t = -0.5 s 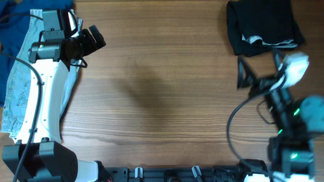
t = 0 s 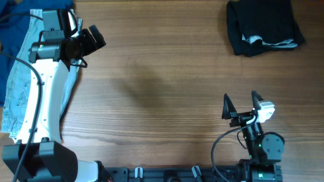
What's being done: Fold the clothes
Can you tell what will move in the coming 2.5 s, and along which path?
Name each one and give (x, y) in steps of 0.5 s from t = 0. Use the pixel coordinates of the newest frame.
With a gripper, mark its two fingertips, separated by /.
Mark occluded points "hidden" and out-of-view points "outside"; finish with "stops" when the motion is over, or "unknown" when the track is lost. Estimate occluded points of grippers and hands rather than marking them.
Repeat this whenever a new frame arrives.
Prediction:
robot's left gripper: (79, 50)/(102, 38) (79, 50)/(102, 38) (78, 48)/(101, 36) (78, 82)/(102, 78) (82, 94)/(106, 93) (85, 98)/(109, 96)

